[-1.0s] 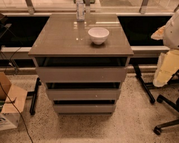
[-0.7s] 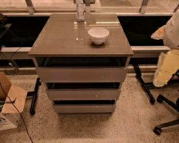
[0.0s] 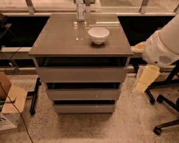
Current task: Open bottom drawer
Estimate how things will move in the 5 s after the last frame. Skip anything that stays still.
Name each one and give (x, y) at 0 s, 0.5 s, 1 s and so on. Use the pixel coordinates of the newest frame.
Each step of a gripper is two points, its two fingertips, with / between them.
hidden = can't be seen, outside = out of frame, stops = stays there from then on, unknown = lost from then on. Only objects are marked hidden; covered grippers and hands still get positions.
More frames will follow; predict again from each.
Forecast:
robot gripper with yellow fingers: (132, 49)/(136, 93) (122, 60)/(124, 98) (116, 68)/(117, 101) (114, 73)/(114, 102) (112, 78)/(111, 106) (109, 85)/(106, 112) (107, 92)/(103, 116) (107, 97)/(102, 119) (106, 99)/(102, 120) (106, 100)/(99, 120) (107, 104)/(97, 120)

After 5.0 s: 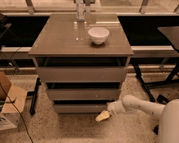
grey bottom drawer: (84, 107) (84, 107) (84, 107) (84, 107) (84, 107) (84, 108) (84, 110) (84, 112) (84, 114) stops
robot gripper with yellow fingers: (107, 104)/(97, 120) (107, 103)/(96, 118) (108, 102)/(96, 116) (107, 102)/(96, 115) (106, 102)/(95, 114) (103, 104)/(95, 112) (100, 108)/(97, 112) (99, 110)/(96, 115) (99, 111)/(93, 120) (102, 109)/(93, 121) (101, 111)/(94, 124)

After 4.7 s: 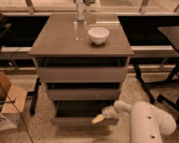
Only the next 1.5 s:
grey bottom drawer: (84, 114) (84, 114) (84, 116) (84, 118)
robot gripper with yellow fingers: (102, 109)/(93, 122) (100, 112)/(94, 125) (99, 115)/(95, 129) (99, 118)/(96, 132)

